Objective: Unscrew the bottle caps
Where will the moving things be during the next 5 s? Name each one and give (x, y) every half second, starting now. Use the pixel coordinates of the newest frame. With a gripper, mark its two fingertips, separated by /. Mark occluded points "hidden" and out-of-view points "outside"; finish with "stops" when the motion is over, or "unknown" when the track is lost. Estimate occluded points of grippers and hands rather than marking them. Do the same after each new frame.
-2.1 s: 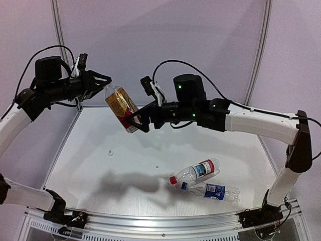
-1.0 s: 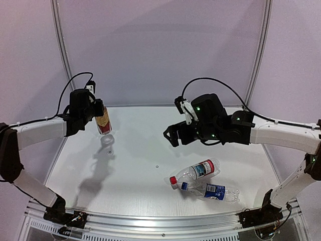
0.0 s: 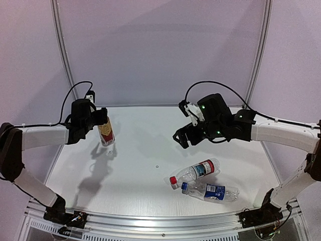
clear bottle with red label: (197, 171) (197, 171) (197, 171) (196, 171) (194, 169) (193, 168) (194, 172) (191, 168) (188, 165) (182, 153) (176, 120)
red bottle cap: (173, 180) (173, 180) (173, 180) (172, 179) (168, 172) (167, 169) (167, 169) (165, 164) (162, 161) (158, 144) (157, 97)
left gripper: (107, 111)/(100, 110) (102, 102)/(96, 102) (91, 107)/(83, 107) (88, 113)/(78, 114) (88, 114)/(77, 115) (89, 115)/(77, 116) (90, 116)/(78, 116) (92, 117)/(80, 117) (95, 116)/(82, 116) (97, 107)/(83, 107) (111, 86)/(105, 91)
right gripper: (173, 137)/(180, 133) (176, 154)/(184, 148) (196, 175)/(198, 162) (195, 180)/(196, 166) (189, 178)/(192, 164) (191, 176)/(193, 164) (195, 181)/(197, 168) (190, 176)/(193, 164) (186, 173)/(191, 161) (180, 160)/(186, 149) (172, 126)/(179, 117)

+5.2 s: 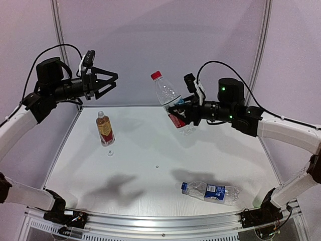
clear bottle with red label: (174, 105) (166, 103) (162, 105) (158, 108) (158, 109) (158, 109) (156, 108) (151, 108) (153, 109) (152, 107) (151, 104)
red bottle cap: (156, 75) (148, 69) (142, 70) (136, 73) (136, 74) (135, 74) (134, 74) (130, 77) (132, 79) (131, 74) (129, 69)
left gripper: (118, 76)/(116, 84) (131, 68)/(130, 76) (137, 70)/(135, 75) (141, 70)/(139, 73) (141, 70)/(139, 73) (140, 68)/(139, 72) (139, 68)/(137, 72) (132, 70)/(128, 75) (114, 62)/(112, 69) (113, 60)/(113, 68) (126, 60)/(125, 67)
right gripper: (168, 110)/(176, 102) (160, 108)/(168, 101) (154, 110)/(164, 103) (150, 113)/(160, 105) (150, 113)/(160, 106) (150, 113)/(160, 106) (149, 112)/(159, 105) (144, 111)/(154, 104) (147, 113)/(157, 106) (146, 111)/(156, 103) (144, 108)/(155, 101)

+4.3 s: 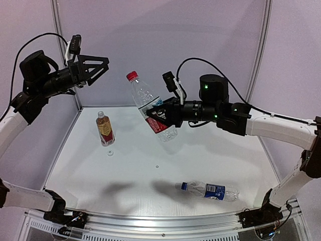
red bottle cap: (132, 76) (130, 71) (129, 68) (128, 69) (127, 77) (129, 81) (130, 83) (129, 78) (127, 73) (128, 72) (127, 78)
left gripper: (109, 60)/(108, 68) (122, 60)/(121, 67) (132, 61)/(131, 66) (133, 63)/(131, 67) (132, 71)/(128, 75) (133, 72)/(125, 80) (122, 70)/(114, 78) (125, 65)/(120, 73) (132, 62)/(130, 68) (134, 63)/(131, 69) (136, 69)/(128, 78)
right gripper: (146, 112)/(156, 104) (145, 109)/(155, 102) (143, 107)/(154, 100) (141, 106)/(152, 99) (142, 110)/(152, 103) (145, 114)/(155, 106) (146, 115)/(156, 107) (144, 113)/(155, 105) (143, 111)/(153, 103) stops

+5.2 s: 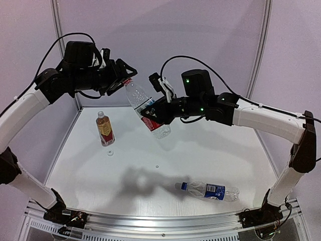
clear bottle with red label: (147, 109) (148, 107) (146, 103) (146, 103) (147, 103) (149, 107) (152, 108) (155, 112) (157, 121) (158, 121) (155, 113)
red bottle cap: (127, 80) (126, 76) (124, 68) (124, 68) (126, 68) (130, 75) (133, 76) (122, 96) (87, 177) hidden hidden
left gripper: (137, 72)/(127, 82) (115, 63)/(106, 73) (131, 63)/(128, 70) (134, 59)/(132, 65) (137, 62)/(134, 67) (139, 69)/(132, 75) (143, 71)/(135, 76) (139, 74)/(130, 81) (138, 90)/(130, 97) (121, 77)/(109, 87) (137, 89)/(125, 91)
right gripper: (140, 112)/(151, 105) (141, 113)/(152, 104) (138, 108)/(150, 100) (139, 108)/(150, 100) (139, 107)/(150, 100) (141, 111)/(152, 103) (144, 113)/(155, 105) (148, 117)/(159, 109) (150, 126)/(162, 118) (151, 125)/(162, 118) (146, 117)/(158, 109)

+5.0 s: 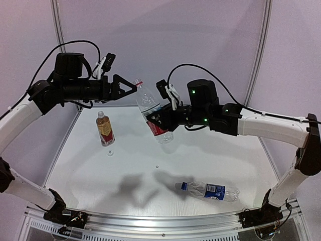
clear bottle with red label: (154, 112) (152, 113) (150, 115) (140, 129) (133, 142) stops
left gripper: (137, 89)/(125, 91) (143, 83)/(139, 82) (143, 84)/(139, 84) (137, 102)/(133, 102) (134, 120)/(129, 120) (135, 122)/(128, 122) (135, 122)/(124, 123) (135, 122)/(121, 124) (136, 122)/(119, 123) (137, 120)/(119, 121) (134, 115)/(116, 117)
right gripper: (146, 117)/(158, 109) (144, 118)/(157, 110) (144, 121)/(160, 110) (161, 140)/(173, 130) (179, 173)/(186, 163) (190, 190)/(193, 177) (194, 195)/(195, 181) (197, 199)/(198, 184) (199, 199)/(199, 185) (199, 197)/(199, 184) (196, 195)/(196, 183)

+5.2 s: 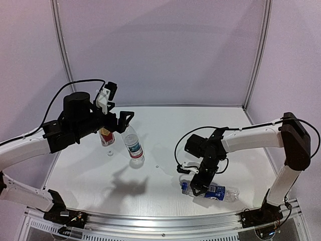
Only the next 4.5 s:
clear bottle with blue label: (211, 191) (211, 192) (211, 193) (211, 193) (203, 185) (193, 174) (189, 170) (190, 170) (190, 170) (188, 151)
left gripper: (134, 113)/(115, 114) (131, 111)/(111, 113) (128, 110)/(108, 112) (128, 111)/(109, 113) (129, 112)/(110, 113) (121, 105)/(101, 104) (116, 94)/(96, 92) (122, 88)/(104, 86) (125, 89)/(107, 88) (120, 77)/(105, 79)
right gripper: (195, 195)/(194, 183) (188, 193)/(188, 181) (191, 194)/(190, 182) (197, 195)/(196, 182) (190, 185)/(192, 174) (180, 173)/(183, 163) (179, 171)/(183, 160) (185, 177)/(189, 165) (185, 179)/(192, 168) (183, 160)/(191, 150)

